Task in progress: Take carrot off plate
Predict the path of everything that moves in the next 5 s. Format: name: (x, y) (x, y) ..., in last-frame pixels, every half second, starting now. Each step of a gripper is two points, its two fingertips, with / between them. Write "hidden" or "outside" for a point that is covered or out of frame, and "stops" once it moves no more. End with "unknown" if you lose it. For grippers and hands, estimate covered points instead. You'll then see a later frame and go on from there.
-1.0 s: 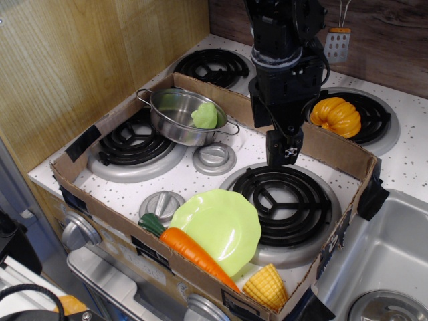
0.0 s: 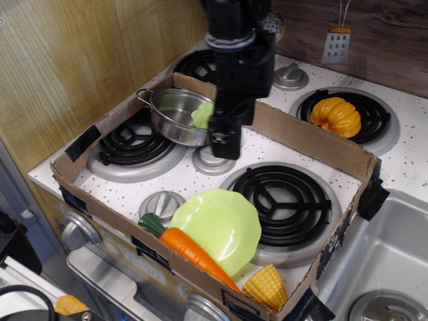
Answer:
orange toy carrot: (189, 251) (189, 251) (189, 251) (189, 251) (195, 250) (192, 234) (190, 235) (179, 205) (165, 172) (143, 174) (125, 182)
black robot gripper: (226, 158)/(245, 124) (196, 190)/(231, 154) (172, 221)/(215, 186) (172, 243)/(213, 206) (178, 255)/(217, 218) (181, 254)/(210, 221) (184, 256)/(203, 231) (175, 226)/(188, 201) (166, 192)/(170, 168) (145, 194)/(151, 170) (125, 201)/(134, 176)

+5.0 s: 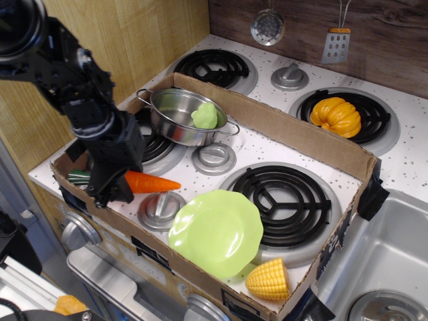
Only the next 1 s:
black robot gripper: (125, 201)/(134, 176) (124, 201)/(141, 160) (131, 179)/(150, 137)

